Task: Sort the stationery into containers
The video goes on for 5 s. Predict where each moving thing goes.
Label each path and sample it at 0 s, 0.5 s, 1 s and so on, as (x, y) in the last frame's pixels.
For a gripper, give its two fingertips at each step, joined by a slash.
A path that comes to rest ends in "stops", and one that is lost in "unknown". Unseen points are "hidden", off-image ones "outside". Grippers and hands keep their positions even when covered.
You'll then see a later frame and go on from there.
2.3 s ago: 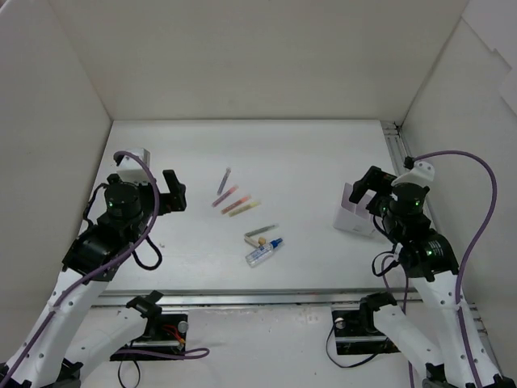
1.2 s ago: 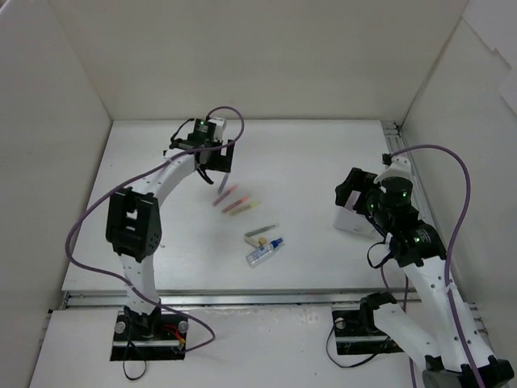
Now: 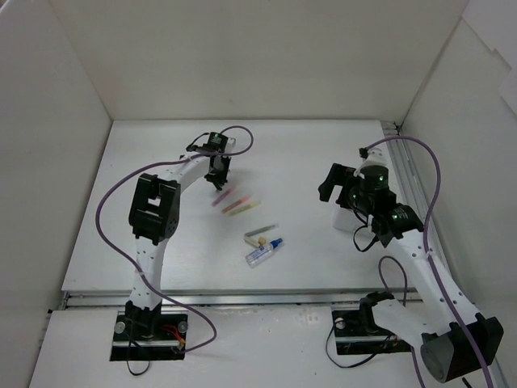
purple highlighter: (224, 181) (220, 173) (235, 176) (248, 179) (255, 181) (263, 182) hidden hidden hidden hidden hidden
robot's left gripper: (222, 184)/(223, 184) (222, 176)/(223, 176) (229, 174)/(230, 174) (245, 192)/(246, 192) (250, 194)/(250, 194) (237, 185)/(258, 201) (198, 184)/(227, 189) (197, 190)/(226, 194) (190, 195)/(219, 198) (200, 193)/(225, 197) (204, 189)/(226, 195)
robot's right gripper: (321, 188)/(347, 194) (297, 190)/(322, 193) (269, 181)/(290, 180) (251, 181)/(266, 180) (246, 180)/(254, 179) (261, 177)/(262, 177) (361, 182)/(363, 182) (360, 188)/(362, 189) (353, 189)/(357, 191) (345, 183)/(370, 193) (337, 183)/(365, 192)

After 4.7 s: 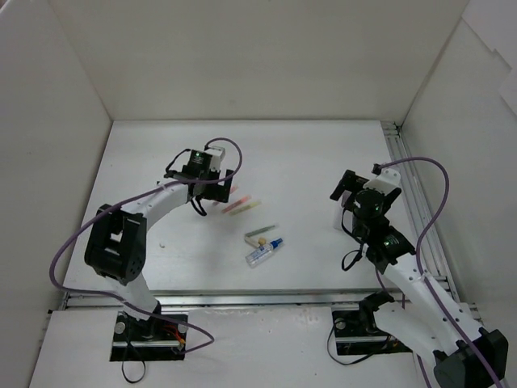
pink highlighter: (225, 196) (225, 196) (225, 196) (222, 193) (216, 185) (244, 195) hidden hidden (328, 196) hidden (347, 201)
robot's left gripper: (203, 191)/(227, 196) (204, 190)/(225, 195) (213, 190)/(227, 194) (222, 190)/(223, 190) (217, 180)/(218, 181) (248, 196)/(249, 197) (259, 200)/(260, 201) (260, 200)/(262, 202) (224, 188)/(248, 204) (197, 191)/(223, 197) (201, 186)/(225, 192)
robot's right gripper: (342, 181)/(370, 192) (334, 184)/(363, 192) (333, 185)/(361, 192) (330, 186)/(358, 192) (309, 187)/(336, 187) (266, 188)/(286, 186) (257, 188)/(271, 188) (262, 184)/(263, 184) (322, 177)/(324, 177) (370, 184)/(372, 184) (359, 179)/(362, 180)

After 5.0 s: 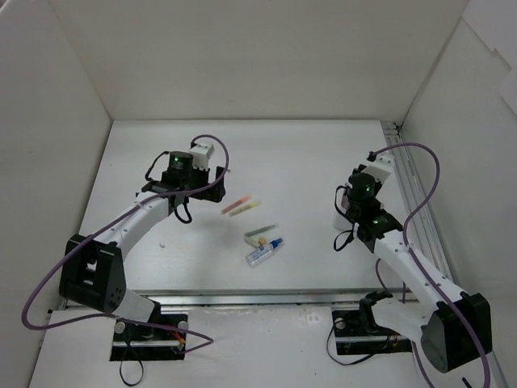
orange highlighter: (236, 205) (236, 205) (236, 205) (236, 204) (234, 198) (231, 195) (241, 194) (251, 193) (262, 190) (320, 190) hidden
robot's left gripper: (201, 186)/(225, 192) (212, 185)/(234, 193) (219, 194)/(240, 205) (223, 195)/(238, 203) (235, 198)/(236, 198) (230, 188)/(230, 188) (243, 189)/(243, 189) (252, 198)/(253, 198) (246, 191)/(260, 202) (205, 182)/(231, 191) (200, 194)/(225, 199)
robot's right gripper: (359, 179)/(362, 180) (352, 174)/(380, 187) (354, 178)/(382, 191) (354, 179)/(382, 192) (355, 180)/(383, 193) (328, 184)/(354, 189) (263, 187)/(283, 186) (251, 179)/(266, 181) (257, 177)/(258, 177) (346, 170)/(347, 171) (369, 177)/(371, 178)

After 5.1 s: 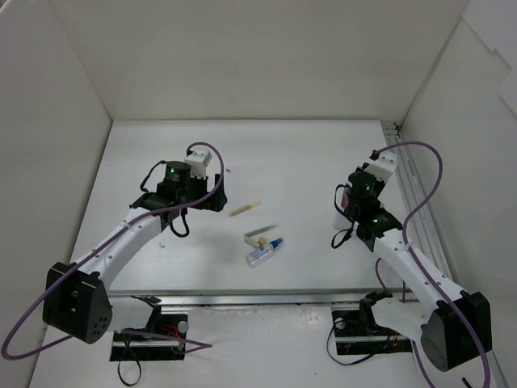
yellow highlighter: (245, 209) (245, 209) (245, 209) (242, 208) (243, 201) (247, 186) (253, 187) (263, 190) (272, 191) hidden hidden
robot's left gripper: (201, 194)/(226, 199) (213, 200)/(235, 207) (232, 200)/(250, 212) (237, 207)/(242, 211) (238, 206)/(239, 206) (241, 189)/(241, 190) (249, 199)/(249, 199) (252, 199)/(253, 200) (230, 191)/(252, 209) (226, 203)/(248, 219) (232, 211)/(253, 226)
robot's right gripper: (367, 178)/(368, 178) (350, 175)/(377, 187) (348, 179)/(376, 190) (350, 179)/(377, 191) (332, 183)/(359, 192) (286, 185)/(308, 190) (251, 179)/(273, 183) (253, 181)/(254, 181) (311, 169)/(313, 169) (367, 181)/(369, 181) (358, 182)/(364, 185)

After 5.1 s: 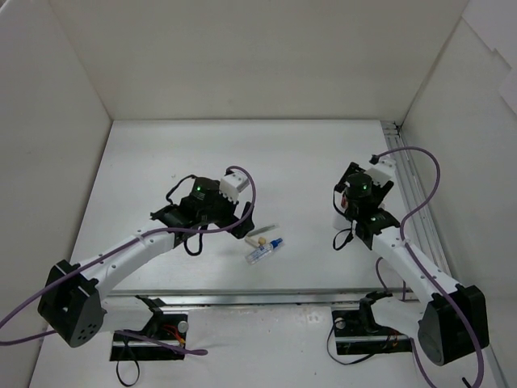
green highlighter: (262, 230) (262, 230) (262, 230) (261, 230) (257, 223) (249, 199) (254, 185) (258, 192) hidden (348, 196) hidden
robot's left gripper: (233, 211)/(254, 226) (246, 212)/(266, 228) (249, 212)/(268, 229) (250, 218)/(266, 232) (259, 225)/(259, 225) (251, 200)/(251, 200) (251, 187)/(252, 188) (260, 196)/(261, 197) (246, 188)/(267, 206) (230, 205)/(253, 220) (233, 209)/(255, 224)
robot's right gripper: (350, 180)/(368, 189) (347, 179)/(373, 192) (341, 184)/(368, 195) (340, 186)/(367, 196) (341, 186)/(368, 197) (325, 188)/(350, 194) (273, 185)/(295, 183) (261, 180)/(269, 181) (279, 174)/(280, 174) (366, 178)/(367, 178) (359, 187)/(361, 187)

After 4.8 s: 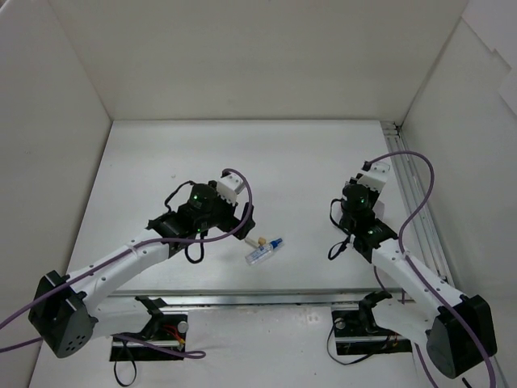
clear bottle with blue cap: (263, 252) (263, 252) (263, 252) (263, 252) (263, 252) (265, 253) (270, 248) (273, 220) (279, 212) hidden (345, 196)
robot's left gripper: (232, 208)/(255, 223) (235, 210)/(257, 225) (238, 212)/(259, 227) (236, 216)/(257, 231) (257, 248)/(273, 264) (262, 254)/(268, 260) (265, 250)/(269, 254) (269, 220)/(273, 225) (274, 213)/(279, 218) (278, 208)/(283, 213) (261, 199)/(285, 218)
robot's right gripper: (363, 186)/(365, 187) (367, 176)/(368, 177) (357, 174)/(359, 175) (341, 175)/(369, 186) (338, 185)/(367, 193) (337, 187)/(366, 194) (335, 190)/(364, 196) (299, 189)/(320, 190) (283, 189)/(302, 192) (279, 195)/(284, 196) (333, 184)/(340, 186)

